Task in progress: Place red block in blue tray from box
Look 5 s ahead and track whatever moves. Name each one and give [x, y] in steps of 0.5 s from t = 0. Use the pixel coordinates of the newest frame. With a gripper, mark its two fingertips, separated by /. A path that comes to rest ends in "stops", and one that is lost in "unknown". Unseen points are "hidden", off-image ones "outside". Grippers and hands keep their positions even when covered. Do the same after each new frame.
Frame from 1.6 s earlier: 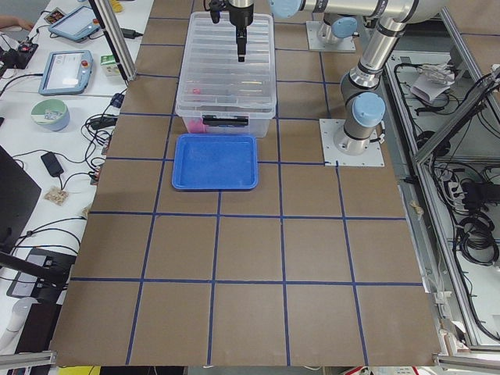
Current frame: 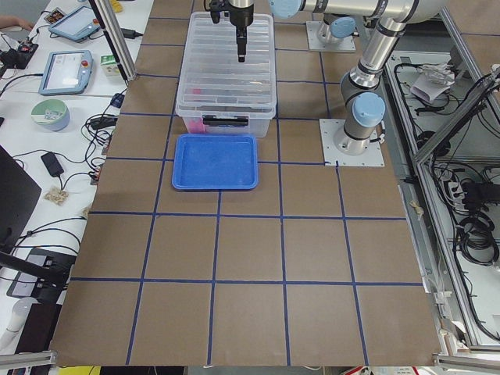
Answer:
clear plastic box lid: [228, 62] [229, 48] [229, 33] [230, 26] stops
left gripper: [241, 62]/[241, 58] [241, 62]/[241, 58] [241, 62]/[241, 58] [241, 66]/[241, 62] [239, 75]/[239, 70] [237, 84]/[237, 78] [237, 92]/[237, 86] [237, 100]/[237, 93] [237, 107]/[237, 100] [238, 114]/[238, 106] [238, 116]/[238, 109]

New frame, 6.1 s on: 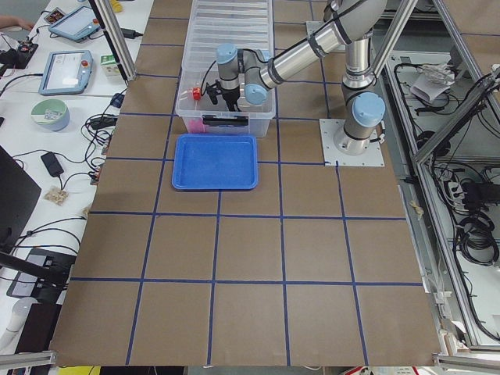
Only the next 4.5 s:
clear plastic box lid: [230, 26] [230, 26] [230, 26] [230, 28] [230, 34] [229, 46] [228, 57] [228, 63] stops
red block: hidden [232, 94] [224, 96] [223, 127] [224, 156] [223, 159] [223, 162] stops
left gripper: [234, 115]/[234, 112] [226, 102]/[227, 98] [216, 103]/[217, 99] [213, 134]/[214, 129] [213, 156]/[214, 151] [213, 142]/[214, 136] [213, 128]/[213, 121] [217, 110]/[217, 103] [225, 88]/[225, 82] [233, 65]/[233, 61]

